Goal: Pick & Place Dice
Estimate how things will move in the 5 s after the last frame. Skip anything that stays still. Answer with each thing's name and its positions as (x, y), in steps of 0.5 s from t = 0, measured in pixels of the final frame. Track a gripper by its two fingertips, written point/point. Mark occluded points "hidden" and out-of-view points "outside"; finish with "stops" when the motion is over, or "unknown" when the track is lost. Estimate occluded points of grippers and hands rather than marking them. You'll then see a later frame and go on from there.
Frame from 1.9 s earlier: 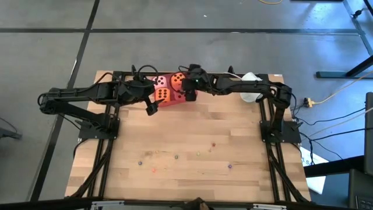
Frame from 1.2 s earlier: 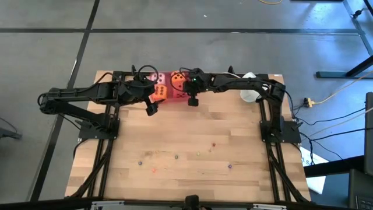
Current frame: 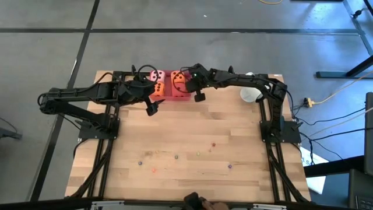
large red die: (179, 89) (179, 89) (177, 89) (175, 89) hidden hidden hidden (175, 89) (174, 89) (170, 90) (167, 90)
robot's left gripper: (158, 83)/(164, 99) (158, 83)/(164, 99) (158, 83)/(164, 99) (158, 83)/(164, 99) (160, 85)/(167, 101) (168, 89)/(175, 104) (182, 95)/(186, 104) (186, 80)/(186, 80) (192, 78)/(192, 78) (177, 78)/(177, 78) (179, 79)/(179, 79)
robot's right gripper: (189, 85)/(189, 85) (190, 89)/(189, 85) (185, 90)/(185, 88) (181, 87)/(181, 87) (188, 87)/(188, 87) (210, 95)/(210, 95) (213, 100)/(213, 100) (210, 98)/(210, 97) stops

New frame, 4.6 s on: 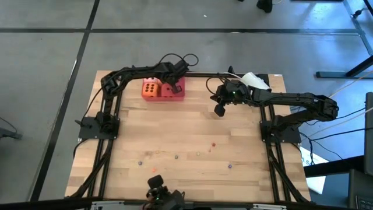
large red die: (168, 90) (167, 90) (162, 89) (159, 89) stops
robot's left gripper: (174, 78)/(174, 78) (181, 82)/(181, 83) (169, 88)/(169, 88) (172, 91)/(172, 91) (175, 101)/(175, 101) (171, 115)/(171, 115) (170, 113)/(170, 113) (171, 113)/(171, 113) (173, 111)/(173, 111) stops
robot's right gripper: (210, 98)/(210, 97) (210, 98)/(210, 97) (210, 98)/(211, 97) (211, 99)/(211, 99) (208, 109)/(208, 108) (205, 111)/(205, 110) (206, 132)/(204, 125) (214, 145)/(213, 137) (215, 149)/(214, 139) stops

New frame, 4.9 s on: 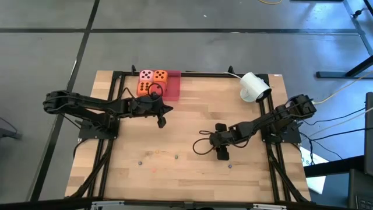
robot's left gripper: (173, 108)/(173, 108) (173, 109)/(173, 109) (175, 107)/(175, 107) (164, 93)/(164, 93) (158, 90)/(158, 90) (158, 95)/(158, 95) (159, 96)/(159, 96) (159, 96)/(159, 96) (156, 91)/(156, 91) (162, 87)/(162, 87) (170, 86)/(170, 86)
robot's right gripper: (213, 148)/(213, 141) (213, 145)/(213, 143) (191, 106)/(192, 104) (180, 87)/(181, 85) (170, 88)/(171, 85) (170, 87)/(171, 85) (169, 88)/(172, 84) (169, 88)/(172, 84) (164, 89)/(167, 84) (173, 85)/(174, 79) (170, 86)/(171, 79)

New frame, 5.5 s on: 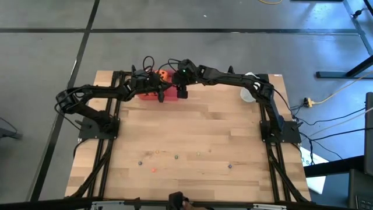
robot's left gripper: (172, 85)/(172, 85) (171, 84)/(171, 84) (171, 84)/(171, 84) (175, 93)/(175, 93) (172, 107)/(172, 107) (165, 139)/(165, 139) (160, 153)/(159, 155) (160, 153)/(158, 159) (160, 150)/(158, 156) stops
robot's right gripper: (173, 86)/(173, 79) (171, 87)/(171, 81) (175, 87)/(175, 81) (182, 98)/(182, 91) (194, 118)/(193, 111) (209, 117)/(210, 110) (202, 117)/(203, 110) stops

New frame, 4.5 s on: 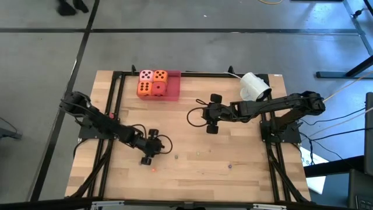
robot's left gripper: (161, 149)/(159, 155) (162, 150)/(160, 156) (163, 149)/(162, 152) (170, 127)/(170, 129) (174, 96)/(174, 98) (177, 86)/(178, 89) (176, 86)/(176, 88) (175, 84)/(176, 89) (176, 82)/(177, 87) (170, 111)/(170, 115) (151, 141)/(151, 145)

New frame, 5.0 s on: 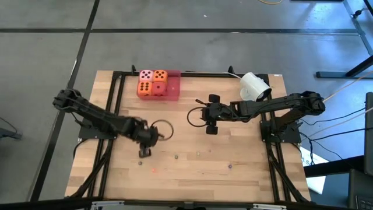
robot's left gripper: (151, 141)/(151, 145) (142, 155)/(143, 159) (143, 153)/(144, 157) (141, 160)/(141, 164) (140, 161)/(140, 166) (140, 161)/(140, 166) (140, 161)/(141, 165) (140, 161)/(140, 165) (143, 159)/(143, 161) (160, 124)/(161, 126) (176, 97)/(177, 98)
robot's right gripper: (200, 118)/(201, 111) (200, 117)/(201, 110) (195, 110)/(197, 103) (194, 122)/(195, 115) (194, 130)/(195, 123) stops

